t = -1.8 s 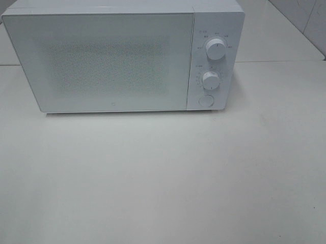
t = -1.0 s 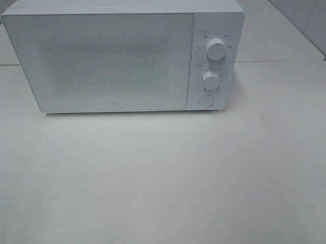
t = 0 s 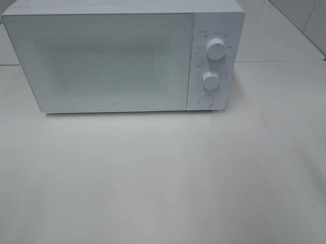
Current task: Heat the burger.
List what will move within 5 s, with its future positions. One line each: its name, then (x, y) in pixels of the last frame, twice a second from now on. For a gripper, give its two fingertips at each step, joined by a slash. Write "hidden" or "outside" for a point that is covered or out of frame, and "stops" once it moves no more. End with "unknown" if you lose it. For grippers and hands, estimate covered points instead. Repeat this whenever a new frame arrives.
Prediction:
black robot gripper: outside (302, 51)/(325, 53) (294, 59)/(325, 61) (267, 82)/(316, 83) (236, 98)/(285, 99) (211, 96)/(258, 97) (216, 90)/(246, 99) (225, 98)/(230, 104) (221, 101)/(224, 106) (217, 105)/(218, 109) (212, 103)/(213, 106)

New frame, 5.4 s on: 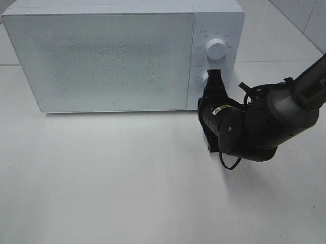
white microwave door: (104, 62) (104, 62) (104, 62) (104, 62) (104, 62) (101, 68) (86, 97) (50, 118) (34, 127) stops
black robot gripper: (207, 101)/(208, 104) (210, 101)/(211, 104) (208, 100)/(209, 103) (207, 100)/(208, 103) (206, 99)/(207, 102) (206, 99)/(207, 102) (205, 98)/(206, 101) (206, 97)/(207, 100) (204, 98)/(205, 101) (193, 110)/(197, 114) (186, 119)/(204, 127)

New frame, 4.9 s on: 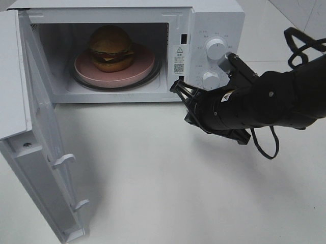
black robot gripper: (187, 117)/(203, 127) (185, 125)/(207, 125) (187, 126)/(205, 115) (192, 123)/(197, 99) (196, 119)/(189, 83) (184, 114)/(175, 77) (166, 109)/(157, 74) (148, 103)/(140, 71) (137, 100)/(130, 70) (129, 100)/(123, 70) (125, 101)/(120, 72)

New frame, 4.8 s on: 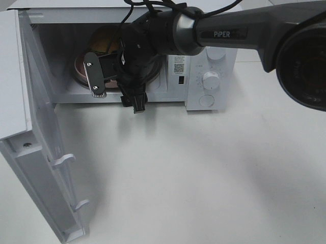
pink plate: (115, 65) (115, 65) (115, 65) (122, 66) (125, 68) (125, 73) (122, 75) (122, 81) (134, 89) (153, 99) (172, 108)
burger: (111, 49) (111, 49) (111, 49) (117, 50) (121, 52) (120, 57) (118, 58) (117, 63) (128, 70) (146, 77) (164, 85)
black robot gripper: (124, 101)/(119, 71) (126, 102)/(121, 74) (122, 94)/(120, 81) (122, 88)/(121, 83) (126, 89)/(125, 85) (128, 95)/(127, 90) (131, 99)/(130, 94) (141, 107)/(140, 102) (158, 116)/(156, 110) (179, 125)/(177, 118) (201, 134)/(199, 126)

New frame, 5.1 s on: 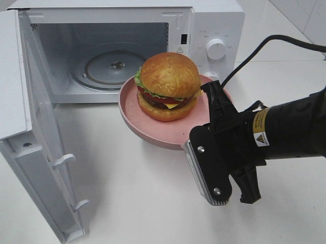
pink plate: (176, 110) (197, 115) (238, 113) (283, 116) (325, 112) (325, 112) (325, 135) hidden hidden hidden (325, 172)
burger: (168, 86) (195, 88) (237, 85) (285, 86) (325, 88) hidden hidden hidden hidden hidden hidden
black robot gripper: (205, 136)/(203, 128) (223, 155)/(218, 149) (260, 162)/(257, 149) (299, 167)/(301, 152) (325, 163)/(325, 151) (325, 143)/(325, 133) (325, 150)/(325, 141) (325, 155)/(325, 147) (325, 161)/(325, 152) (324, 171)/(325, 162) (313, 182)/(325, 170)

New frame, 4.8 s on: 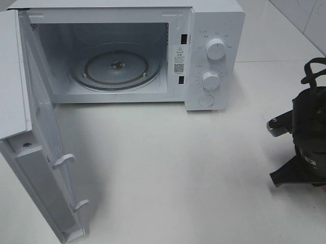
black robot gripper: (317, 182)/(325, 172) (307, 181)/(325, 167) (302, 173)/(325, 158) (322, 180)/(325, 164) outside outside outside outside outside outside outside

